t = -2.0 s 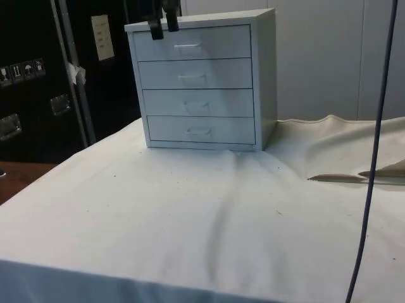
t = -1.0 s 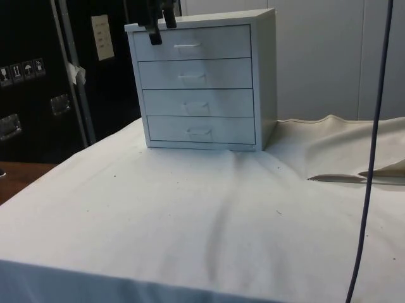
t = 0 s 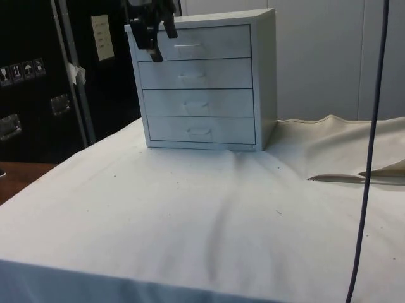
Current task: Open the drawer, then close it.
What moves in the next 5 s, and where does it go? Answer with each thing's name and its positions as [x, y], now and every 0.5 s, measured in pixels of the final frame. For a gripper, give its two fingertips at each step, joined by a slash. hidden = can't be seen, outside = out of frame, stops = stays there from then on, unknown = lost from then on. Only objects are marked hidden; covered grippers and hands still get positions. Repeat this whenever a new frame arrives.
black robot gripper: [158, 61]/[173, 37] [161, 69]/[176, 43] [164, 70]/[179, 43] [168, 68]/[182, 42] [172, 66]/[185, 41] [175, 69]/[187, 44] [177, 70]/[188, 46] [182, 64]/[187, 52] [185, 55]/[186, 51] stops

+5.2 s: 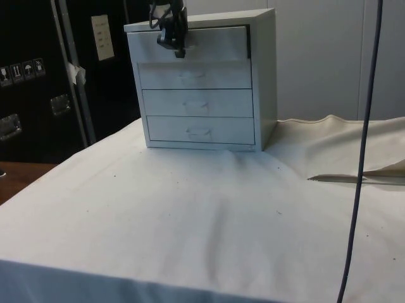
white metal drawer: [189, 45] [187, 45] [181, 47] [176, 52] [171, 54] [168, 55] [167, 56] [170, 61] [175, 67] stops
black robot gripper: [180, 56]/[182, 51] [177, 56]/[178, 51] [168, 59]/[169, 54] [159, 65]/[160, 60] [150, 68]/[152, 63] [145, 70]/[147, 65] [144, 71]/[146, 66] [139, 76]/[147, 59] [132, 83]/[148, 50] [127, 108]/[144, 71] [135, 114]/[146, 87]

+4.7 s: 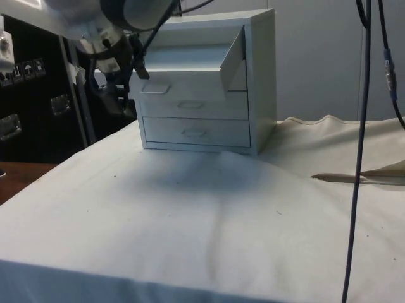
white metal drawer: [175, 67] [175, 67] [175, 67] [175, 67] [175, 66] [173, 61] [174, 55] [177, 52] [180, 48] [183, 46] [186, 45]
black robot gripper: [129, 116]/[145, 77] [139, 112]/[146, 94] [145, 102]/[147, 98] [151, 93]/[152, 89] [154, 82]/[156, 78] [155, 69]/[156, 66] [160, 59]/[161, 56] [167, 53]/[168, 49] [173, 48]/[174, 44] [178, 45]/[180, 42] [180, 44]/[181, 40]

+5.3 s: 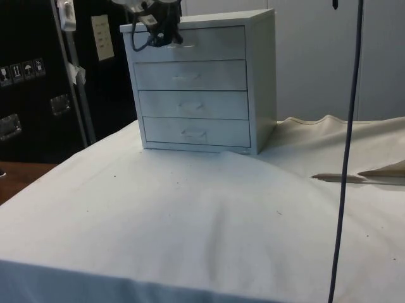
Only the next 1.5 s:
black robot gripper: [180, 43]/[181, 40] [174, 46]/[176, 43] [168, 50]/[170, 46] [161, 61]/[163, 57]

